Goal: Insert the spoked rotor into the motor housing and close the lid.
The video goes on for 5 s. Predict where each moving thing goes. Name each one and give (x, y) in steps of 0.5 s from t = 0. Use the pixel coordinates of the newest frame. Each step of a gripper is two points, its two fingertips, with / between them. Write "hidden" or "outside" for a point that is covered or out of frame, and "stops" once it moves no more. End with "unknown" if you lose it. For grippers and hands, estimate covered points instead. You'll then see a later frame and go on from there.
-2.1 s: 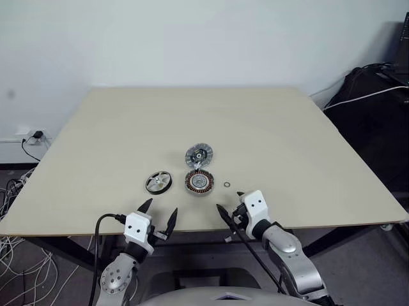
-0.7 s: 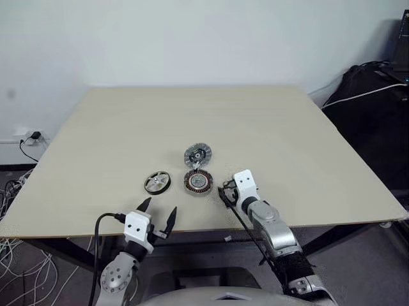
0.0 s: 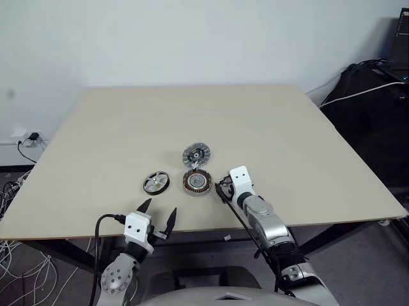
small black ring: (226, 184) (224, 183) (210, 171) (202, 176) (197, 180) (197, 180) hidden hidden hidden hidden hidden
right gripper: (216, 184)/(229, 180) (222, 183)/(226, 181) (208, 171)/(211, 170) (201, 177)/(204, 174) (195, 180)/(198, 178) (193, 179)/(198, 176) (184, 172)/(199, 166) (186, 174)/(196, 171) (189, 178)/(192, 176) (191, 179)/(195, 177) (193, 178)/(196, 177)

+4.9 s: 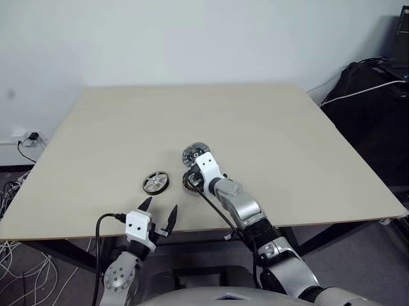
left gripper: (151, 196)/(177, 205) (152, 196)/(177, 204) (152, 196)/(177, 203) (152, 195)/(177, 203) (152, 195)/(177, 203) (151, 195)/(177, 203) (151, 196)/(177, 203) (153, 195)/(178, 203) (152, 193)/(178, 200) (155, 191)/(174, 195) (156, 188)/(168, 189)

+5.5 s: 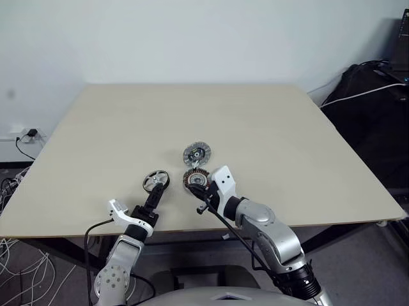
spoked rotor: (157, 182) (158, 181) (159, 180) (161, 178) (160, 178) (163, 174) (190, 171) (200, 174) (200, 177) stops
left gripper: (158, 186)/(161, 183) (158, 185)/(162, 182) (158, 185)/(161, 182) (158, 185)/(160, 182) (157, 185)/(158, 182) (158, 182)/(160, 179) (183, 180)/(185, 177) (193, 181)/(194, 178) (194, 183)/(196, 180) (193, 183)/(195, 179) (190, 181)/(193, 174)
right gripper: (187, 186)/(190, 184) (187, 186)/(189, 184) (186, 185)/(189, 183) (186, 184)/(189, 182) (188, 184)/(190, 182) (188, 184)/(190, 182) (196, 196)/(198, 194) (203, 199)/(205, 196) (204, 198)/(206, 196) (204, 197)/(206, 195) (202, 195)/(205, 193)

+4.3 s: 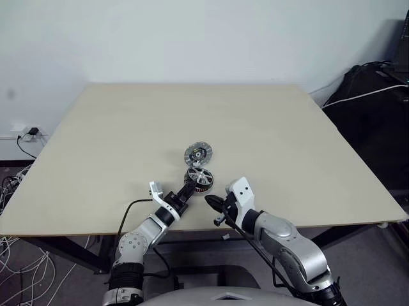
left gripper: (194, 184)/(196, 181) (193, 181)/(195, 175) (184, 181)/(186, 176) (175, 188)/(179, 186) (175, 193)/(178, 193) (178, 196)/(180, 197) (179, 196)/(181, 197) stops
right gripper: (204, 198)/(206, 196) (203, 195)/(205, 194) (201, 193)/(204, 191) (199, 183)/(202, 180) (195, 177)/(198, 175) (194, 178)/(197, 176) (197, 182)/(200, 179) (200, 188)/(203, 179) (201, 192)/(204, 174) (198, 193)/(201, 170) (197, 191)/(204, 169)

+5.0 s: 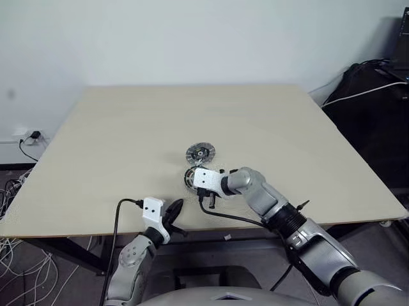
spoked rotor: (199, 178) (204, 182) (208, 186) (212, 189) (211, 191) (210, 192) (209, 193) (208, 193) (207, 191) (214, 185) (219, 183)
motor housing with copper coils: (199, 180) (204, 185) (208, 189) (212, 192) (211, 193) (210, 194) (209, 195) (208, 195) (207, 193) (214, 186) (217, 183)
round grey motor lid: (201, 154) (213, 160) (225, 167) (233, 171) (231, 172) (229, 173) (226, 173) (223, 174) (224, 173) (236, 176) (242, 179)
right gripper: (197, 191)/(204, 169) (200, 194)/(210, 173) (203, 197)/(216, 178) (205, 200)/(220, 180) (204, 207)/(218, 180) (203, 214)/(215, 180) (209, 214)/(214, 181) (214, 211)/(212, 182) (211, 206)/(212, 180) (211, 197)/(219, 175) (212, 194)/(223, 175)

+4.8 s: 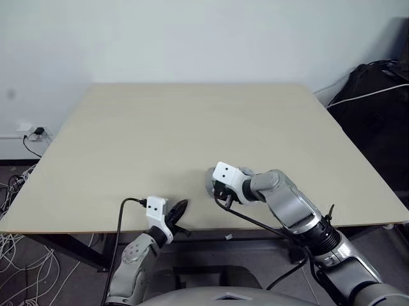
spoked rotor: (220, 182) (216, 185) (212, 188) (206, 188) (199, 187) (197, 187) (197, 187) (197, 187) (197, 187) hidden hidden
motor housing with copper coils: (219, 182) (215, 185) (210, 188) (205, 189) (199, 189) (197, 189) stops
round grey motor lid: (243, 178) (240, 180) (237, 182) (228, 178) (219, 172) (217, 171) (217, 171) (215, 172) (209, 176) (203, 181) (196, 186)
right gripper: (213, 193)/(225, 174) (210, 196)/(221, 176) (206, 198)/(216, 178) (193, 206)/(203, 182) (174, 218)/(183, 191) (194, 190)/(207, 167) (226, 166)/(248, 151) (220, 183)/(231, 165) (212, 184)/(222, 170) (205, 187)/(213, 176) (199, 190)/(205, 182)

